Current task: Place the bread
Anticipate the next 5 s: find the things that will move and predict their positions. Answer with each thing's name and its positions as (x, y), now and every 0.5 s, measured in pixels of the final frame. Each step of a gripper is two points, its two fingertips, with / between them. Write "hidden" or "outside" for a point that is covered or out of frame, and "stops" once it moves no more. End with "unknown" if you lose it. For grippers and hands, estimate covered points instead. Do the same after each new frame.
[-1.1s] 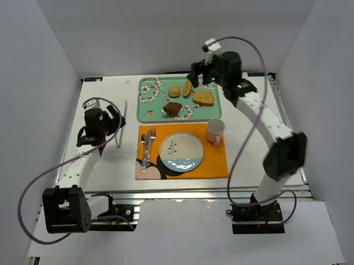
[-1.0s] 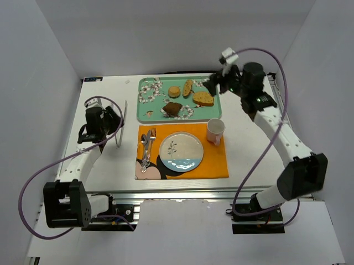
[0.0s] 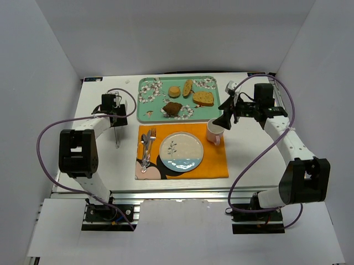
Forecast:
metal tongs: (119, 124) (121, 123) (124, 123) (153, 87) (172, 85) (178, 90) (179, 95) (181, 98) (181, 98) (177, 100) (165, 116)
oval bread slice: (187, 88) (187, 88) (187, 88) (187, 88) (187, 88) (187, 88) (187, 88) (187, 88) (186, 88) (186, 89) (181, 99)
robot's left gripper: (112, 124)/(124, 123) (115, 127)/(125, 126) (123, 126)/(123, 126) (151, 96)/(153, 95) (170, 88)/(175, 87) (174, 90)/(180, 90) (178, 95)/(184, 95) (177, 102)/(184, 102) (179, 102)/(181, 102) (180, 95)/(182, 96) (166, 116)/(169, 116)
robot's right gripper: (212, 122)/(218, 108) (214, 121)/(220, 108) (218, 119)/(224, 106) (219, 113)/(226, 101) (222, 113)/(230, 101) (224, 113)/(231, 102) (224, 114)/(231, 103) (224, 114)/(231, 103) (224, 114)/(231, 102) (223, 115)/(230, 103) (224, 123)/(230, 108)

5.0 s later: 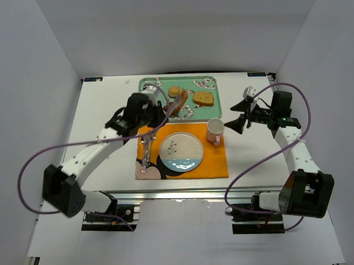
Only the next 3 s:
metal tongs: (165, 116) (165, 146) (167, 156) (159, 150) (142, 135) (115, 126) (116, 132)
oval bread slice: (181, 99) (184, 132) (187, 144) (190, 145) (194, 149) stops
robot's left gripper: (165, 119)/(168, 119) (165, 150)/(168, 151) (165, 158)/(171, 160) (164, 155)/(171, 158) (144, 133)/(145, 133) (116, 132)/(119, 131) (109, 137)/(121, 134)
robot's right gripper: (224, 123)/(230, 109) (221, 128)/(226, 113) (221, 128)/(226, 113) (221, 128)/(226, 113) (213, 135)/(215, 119) (207, 137)/(209, 120) (207, 114)/(218, 103)

